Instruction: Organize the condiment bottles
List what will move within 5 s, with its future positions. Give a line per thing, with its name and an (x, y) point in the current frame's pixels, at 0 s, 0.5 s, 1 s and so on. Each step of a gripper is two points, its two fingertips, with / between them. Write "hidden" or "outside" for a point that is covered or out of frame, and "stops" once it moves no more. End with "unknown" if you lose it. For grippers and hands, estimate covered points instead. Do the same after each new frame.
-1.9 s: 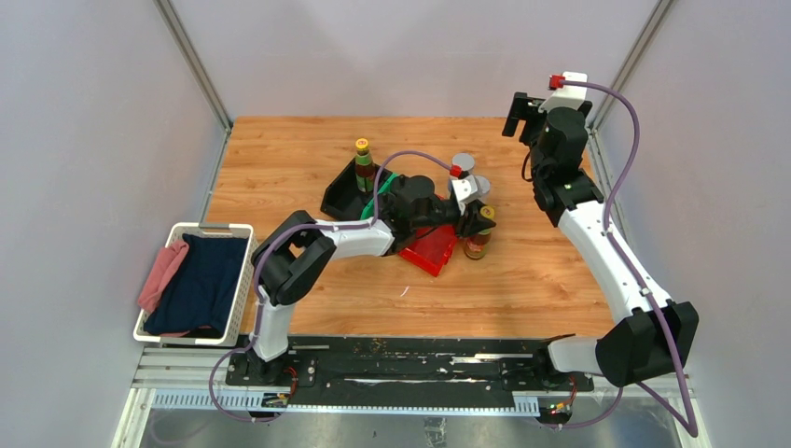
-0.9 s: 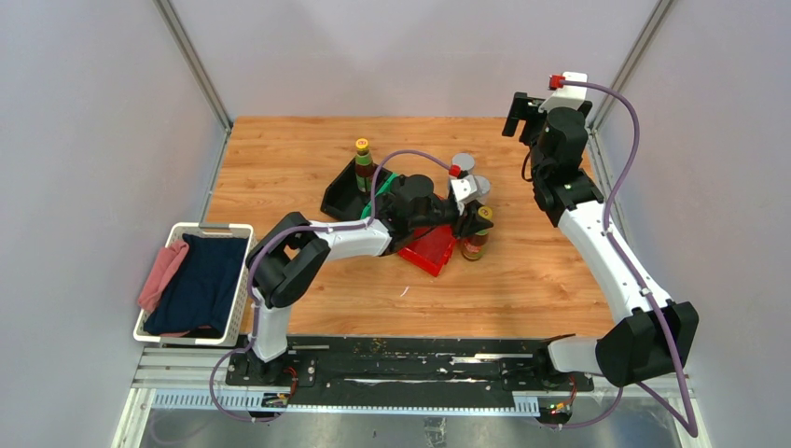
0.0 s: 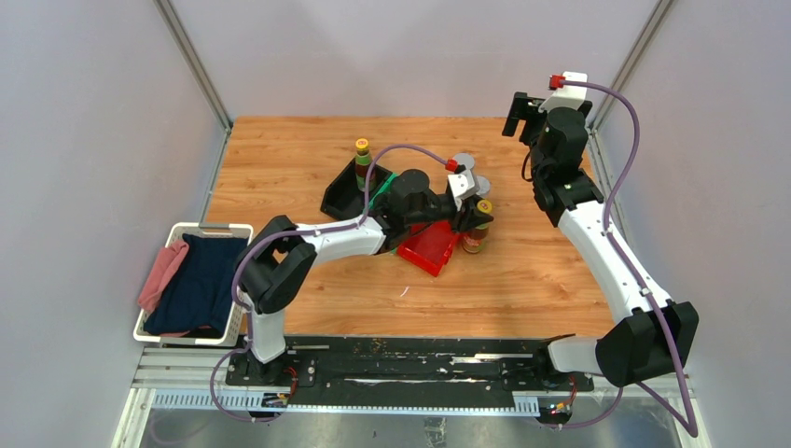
yellow-capped sauce bottle: (476, 229) (473, 225) (471, 221) (461, 217) (453, 217) (442, 213) (415, 193) (411, 180) (407, 169) (398, 167) (387, 163)
robot's left gripper: (490, 207)/(494, 218) (489, 201)/(493, 212) (486, 198)/(490, 210) (475, 195)/(479, 208) (465, 195)/(471, 207) (454, 189)/(460, 201) (423, 166)/(431, 176) (420, 154)/(428, 164) (414, 136)/(424, 145) (402, 135)/(412, 143) (389, 128)/(400, 135)

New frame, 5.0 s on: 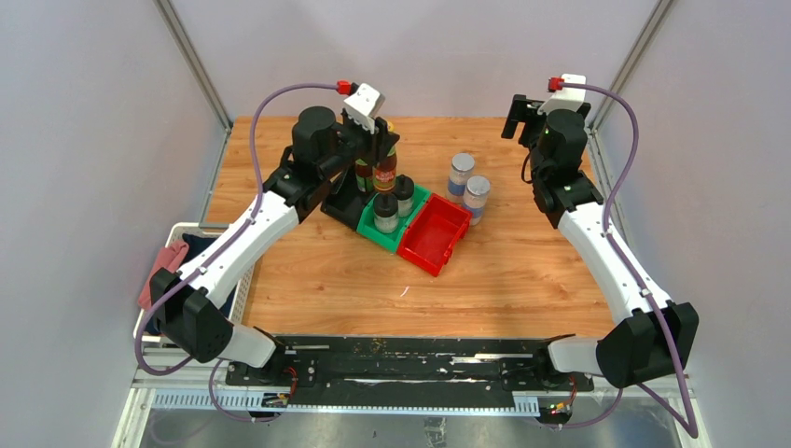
yellow-capped sauce bottle: (386, 162) (371, 162) (357, 168) (350, 173) (347, 177) (346, 177) (345, 177) (345, 180) stops
robot's left gripper: (388, 128)/(398, 135) (371, 124)/(382, 130) (354, 128)/(365, 134) (348, 139)/(358, 144) (342, 146)/(353, 151) (342, 146)/(352, 151) (338, 149)/(349, 153) (336, 151)/(347, 155) stops

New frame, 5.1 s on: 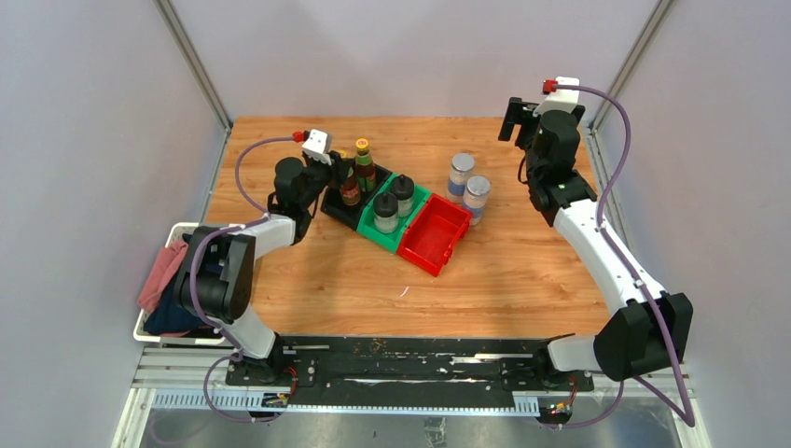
robot's left gripper: (342, 155)/(351, 158) (342, 156)/(352, 159) (341, 157)/(351, 161) (341, 157)/(351, 161) (342, 157)/(352, 160) (339, 154)/(355, 159) (336, 154)/(356, 160) (345, 119)/(373, 126) (330, 103)/(357, 106) (333, 115)/(358, 126) (336, 115)/(361, 129)
robot's right gripper: (512, 114)/(552, 118) (512, 114)/(552, 118) (512, 114)/(552, 118) (512, 114)/(552, 118) (512, 114)/(552, 118) (512, 114)/(552, 118) (512, 114)/(552, 118) (511, 114)/(551, 119) (499, 117)/(538, 119) (470, 121)/(507, 117) (454, 155)/(485, 150)

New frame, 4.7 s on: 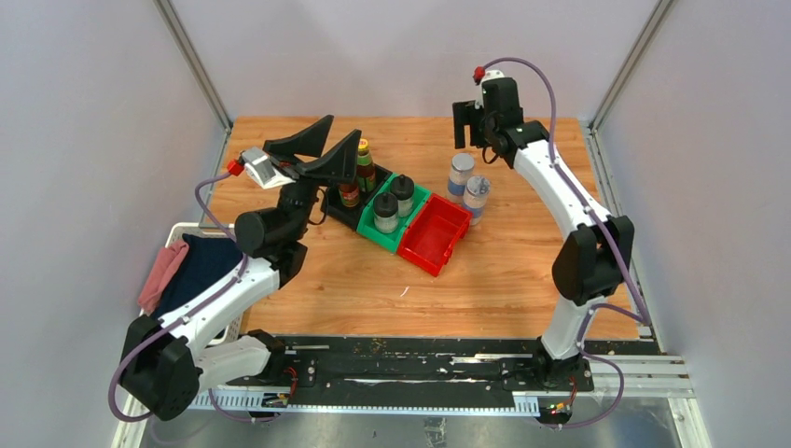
robot's left gripper: (332, 115)/(357, 129) (341, 116)/(366, 129) (344, 117)/(368, 129) (345, 119)/(369, 135) (347, 121)/(372, 140) (347, 122)/(372, 141) (348, 122)/(373, 142) stops
robot's right gripper: (458, 137)/(492, 132) (451, 154)/(482, 149) (446, 161)/(476, 155) (446, 163)/(476, 157) (446, 166)/(475, 161) (447, 170)/(475, 165) (451, 170)/(472, 166) (452, 170)/(472, 166) stops

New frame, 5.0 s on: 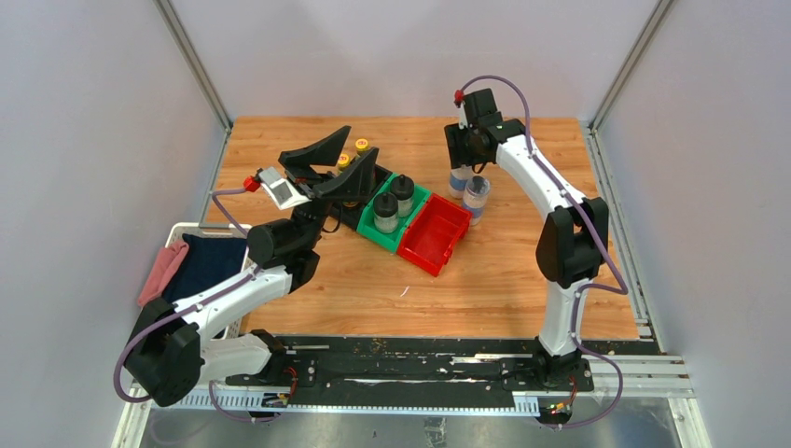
silver-lidded jar with blue label: (461, 174) (456, 169) (450, 163) (447, 161) (444, 161) (441, 168) (438, 185) (441, 201) (442, 205) stops
robot's left gripper: (349, 126)/(375, 146) (349, 126)/(375, 146) (347, 126)/(373, 146) (348, 128)/(374, 148) (348, 129)/(374, 149) (334, 125)/(362, 145) (325, 122)/(353, 142) stops
robot's right gripper: (454, 164)/(474, 160) (449, 160)/(470, 155) (442, 155)/(464, 149) (440, 151)/(462, 144) (437, 152)/(459, 145) (433, 163)/(456, 154) (429, 181)/(453, 170) (432, 195)/(455, 185) (432, 199)/(456, 189) stops

